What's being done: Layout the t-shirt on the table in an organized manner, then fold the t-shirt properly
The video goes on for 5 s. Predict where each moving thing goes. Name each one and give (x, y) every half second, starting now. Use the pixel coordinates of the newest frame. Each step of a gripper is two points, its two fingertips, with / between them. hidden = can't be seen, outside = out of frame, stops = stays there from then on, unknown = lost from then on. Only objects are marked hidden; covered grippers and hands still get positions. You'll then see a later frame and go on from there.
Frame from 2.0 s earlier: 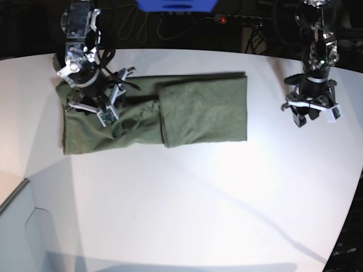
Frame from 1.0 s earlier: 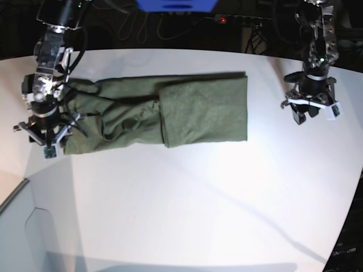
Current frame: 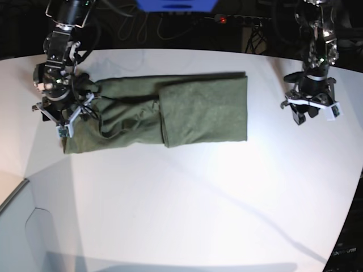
green t-shirt: (156, 112) (156, 112) (151, 111) (153, 113) (170, 113) (187, 113) (192, 113) (198, 113) (204, 112) (215, 108) (222, 106)
robot's left gripper: (311, 116)/(299, 122) (311, 117)/(299, 122) (311, 116)/(299, 122) (311, 116)/(299, 122) (311, 116)/(299, 122) (309, 109)/(298, 114) (306, 104)/(295, 109) (277, 99)/(277, 99) (269, 106)/(269, 106) (263, 107)/(263, 107) (268, 107)/(268, 107)
robot's right gripper: (85, 118)/(66, 121) (87, 121)/(84, 122) (72, 125)/(70, 125) (91, 138)/(89, 139) (160, 133)/(158, 135) (209, 117)/(208, 119) (221, 120)/(219, 122) (221, 123)/(219, 125) (227, 122)/(226, 124) (249, 112)/(248, 114) (260, 108)/(259, 110)

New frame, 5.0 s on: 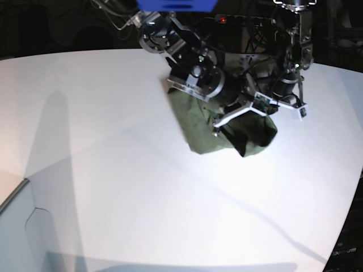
green t-shirt: (222, 106) (217, 106) (218, 105) (219, 105) (221, 105) (221, 105) (221, 105) (221, 105) (221, 105) (225, 104) (229, 102)
robot's left gripper: (268, 108)/(268, 108) (287, 102)/(287, 102) (315, 104)/(315, 104) (328, 105)/(328, 105) (328, 109)/(328, 109) (330, 109)/(330, 109) (293, 99)/(283, 107) (256, 91)/(246, 97) (250, 89)/(250, 89) (270, 94)/(270, 94) (269, 82)/(267, 84)
robot's right gripper: (260, 108)/(259, 110) (248, 109)/(247, 111) (256, 96)/(250, 110) (211, 137)/(197, 151) (245, 63)/(237, 78) (235, 86)/(225, 102) (199, 121)/(186, 134) stops

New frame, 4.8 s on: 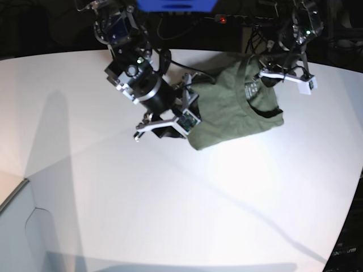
green t-shirt: (229, 102) (229, 102) (229, 102) (228, 104) (205, 112) (167, 120) (137, 116) (132, 112) (128, 108) (128, 111) (129, 112)
robot's left gripper: (269, 83)/(268, 83) (280, 81)/(263, 93) (272, 86)/(255, 98) (256, 94)/(249, 96) (242, 115)/(239, 115) (201, 144)/(199, 141) (155, 149)/(154, 145) (139, 147)/(138, 143) (130, 143)/(130, 139) (116, 160)/(115, 143) (146, 226)/(134, 210)
robot's right gripper: (198, 121)/(185, 135) (197, 121)/(184, 134) (195, 121)/(182, 134) (194, 129)/(181, 143) (160, 154)/(145, 165) (91, 158)/(75, 162) (64, 135)/(49, 137) (57, 120)/(42, 120) (63, 109)/(48, 110) (65, 105)/(50, 106) (63, 106)/(47, 106)

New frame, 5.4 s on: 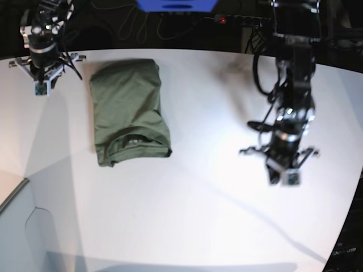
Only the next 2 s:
robot's left gripper: (270, 185)/(269, 185) (314, 53)/(314, 53) (302, 18)/(302, 18) (270, 2)/(270, 2) (251, 8)/(251, 8)
robot's right gripper: (52, 85)/(51, 85) (72, 40)/(71, 40) (103, 5)/(102, 5) outside (104, 3)/(103, 3)

